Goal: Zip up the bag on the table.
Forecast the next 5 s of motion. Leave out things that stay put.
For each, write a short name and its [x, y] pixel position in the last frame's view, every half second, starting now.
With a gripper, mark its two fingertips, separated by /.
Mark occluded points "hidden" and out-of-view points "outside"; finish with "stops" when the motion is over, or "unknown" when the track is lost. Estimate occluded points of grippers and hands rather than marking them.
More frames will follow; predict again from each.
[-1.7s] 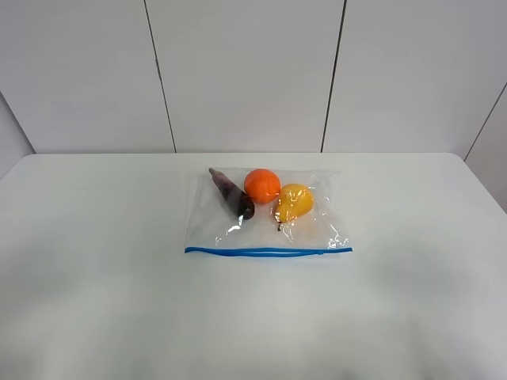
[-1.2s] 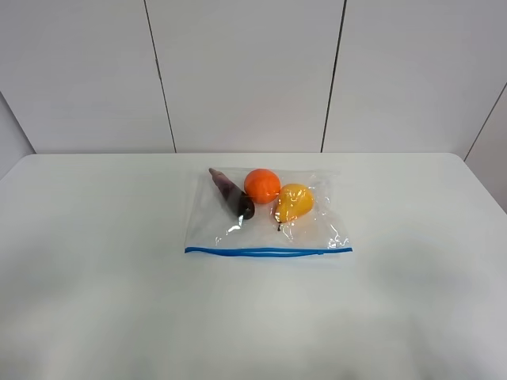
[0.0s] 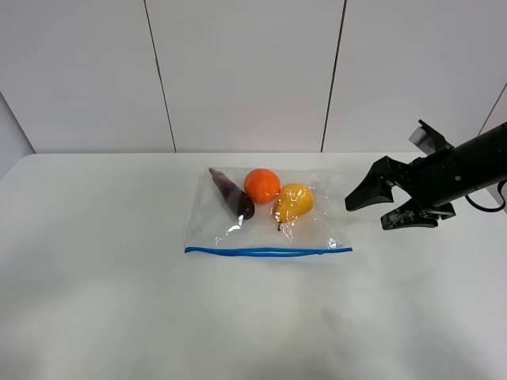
clear zip bag with blue seal holding produce: [267, 212] [267, 212] [267, 212] [267, 212] [267, 212] [266, 211] [265, 211] [264, 209] [267, 204] [271, 197] [273, 195]
right gripper: [347, 207]/[383, 224] [344, 226]/[374, 245] [339, 240]/[363, 261] [328, 238]/[348, 259] [320, 237]/[336, 256] [324, 242]/[332, 252] [325, 244]/[329, 250] [323, 242]/[325, 246] [324, 227]/[326, 232] [328, 208]/[330, 213] [330, 201]/[332, 207]

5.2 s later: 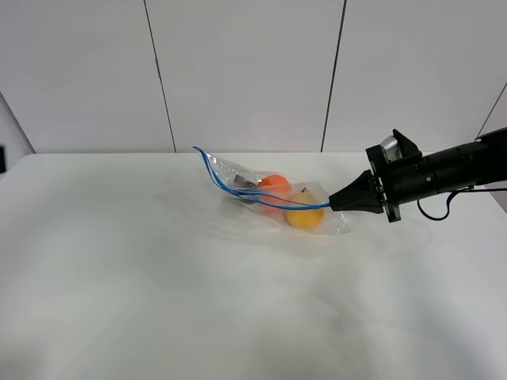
clear zip bag with blue seal holding produce: [273, 196] [273, 196] [273, 196] [274, 196] [275, 195] [277, 191] [278, 190] [278, 189] [278, 190] [285, 187] [294, 184]
left gripper: [4, 150]/[6, 168] [172, 94]/[171, 108] [287, 184]/[282, 199] [309, 205]/[305, 231] [318, 199]/[321, 214] [318, 198]/[321, 209] [318, 197]/[323, 215] [318, 196]/[321, 208] [318, 196]/[320, 201] [315, 188]/[317, 191] [295, 171]/[296, 173]
right gripper: [330, 201]/[332, 207] [330, 201]/[332, 207] [330, 201]/[332, 207] [330, 200]/[332, 206] [329, 199]/[332, 204] [329, 194]/[331, 199] [329, 192]/[331, 198] [329, 192]/[331, 197] [329, 190]/[332, 196] [335, 183]/[336, 189] [340, 173]/[342, 178]

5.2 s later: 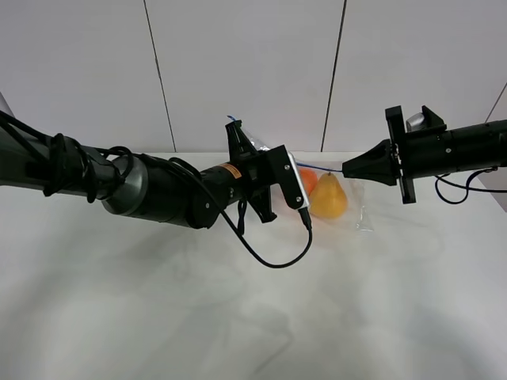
clear zip bag with blue seal holding produce: [298, 183] [305, 178] [307, 171] [306, 173] [307, 176] [307, 176] [308, 174] [309, 172] [309, 174] [307, 180] [296, 199]
left gripper: [281, 161]/[282, 163] [259, 146]/[260, 148] [233, 134]/[234, 136] [218, 132]/[220, 137] [201, 133]/[208, 148] [172, 146]/[169, 161] [155, 148]/[125, 158] [130, 164]/[92, 173] [115, 157]/[72, 163] [87, 121]/[38, 125] [64, 95]/[8, 99]
right gripper: [342, 168]/[344, 173] [354, 153]/[356, 159] [357, 146]/[360, 152] [358, 148]/[361, 154] [361, 152]/[364, 158] [361, 152]/[365, 158] [362, 150]/[365, 156] [363, 148]/[366, 154] [362, 147]/[370, 156] [364, 139]/[386, 155] [381, 114]/[420, 134]

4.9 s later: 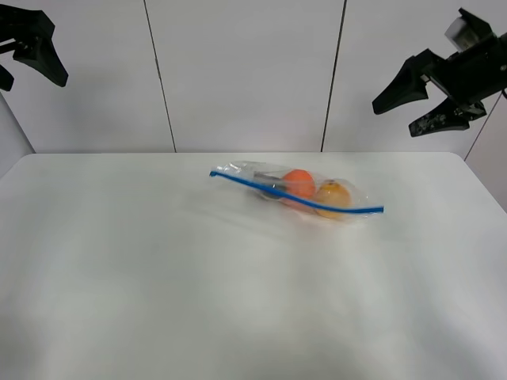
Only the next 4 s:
clear zip bag with blue seal holding produce: [297, 192] [290, 232] stops
left gripper: [64, 85]/[9, 90] [62, 143]/[7, 146] [35, 165]/[3, 168] [8, 187]/[0, 188] outside outside outside outside outside
right gripper: [375, 109]/[411, 131] [415, 141]/[466, 148] [449, 188]/[487, 195] [482, 236]/[505, 245] [479, 308]/[505, 323] [495, 315]/[505, 333] outside outside outside

